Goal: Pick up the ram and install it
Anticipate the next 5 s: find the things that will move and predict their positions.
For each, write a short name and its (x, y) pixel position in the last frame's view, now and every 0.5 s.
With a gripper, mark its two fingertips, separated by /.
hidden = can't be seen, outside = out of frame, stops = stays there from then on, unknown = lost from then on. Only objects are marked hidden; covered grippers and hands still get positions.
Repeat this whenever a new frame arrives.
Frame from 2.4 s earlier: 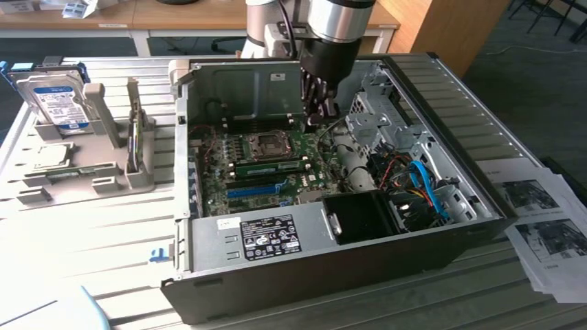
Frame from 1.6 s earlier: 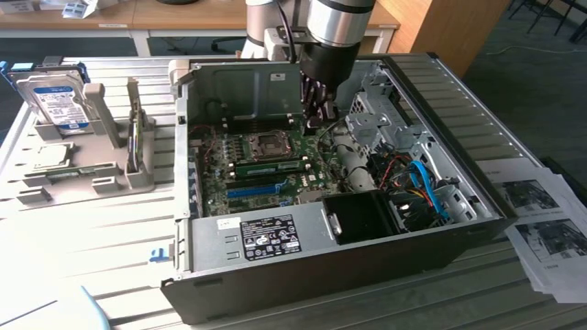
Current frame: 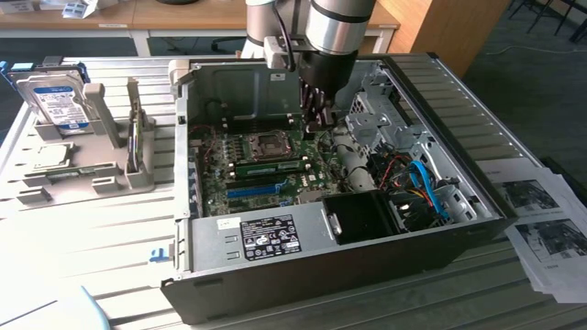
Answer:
black robot gripper: (307, 138)/(310, 140) (307, 140)/(310, 143) (307, 142)/(309, 145) (306, 144)/(309, 147) (305, 145)/(308, 148) (305, 145)/(308, 148) (305, 147)/(308, 150) (305, 149)/(308, 152) stops

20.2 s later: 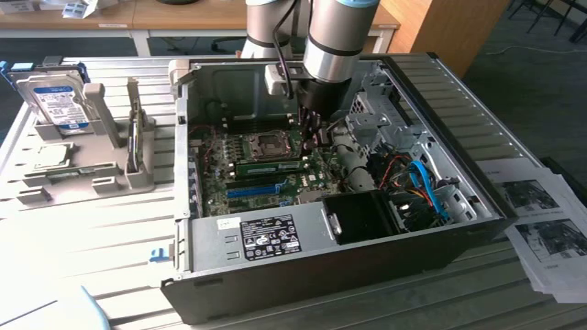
black robot gripper: (305, 153)/(307, 156) (302, 153)/(305, 156) (298, 153)/(301, 156) (293, 154)/(296, 157) (287, 155)/(290, 157) (280, 155)/(283, 158) (273, 156)/(276, 159) (267, 156)/(270, 159) (262, 157)/(264, 160) (257, 158)/(259, 160) (254, 158)/(256, 161)

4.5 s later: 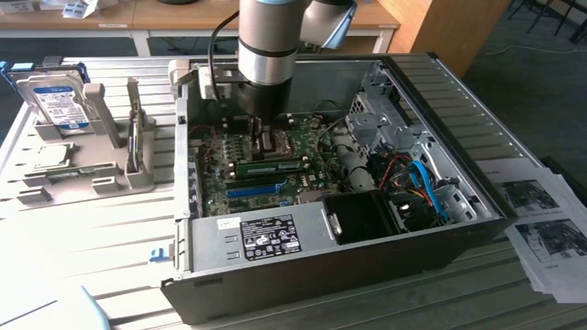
black robot gripper: (257, 158)/(259, 160) (254, 158)/(256, 161) (251, 159)/(253, 161) (248, 159)/(250, 162) (246, 160)/(248, 162) stops

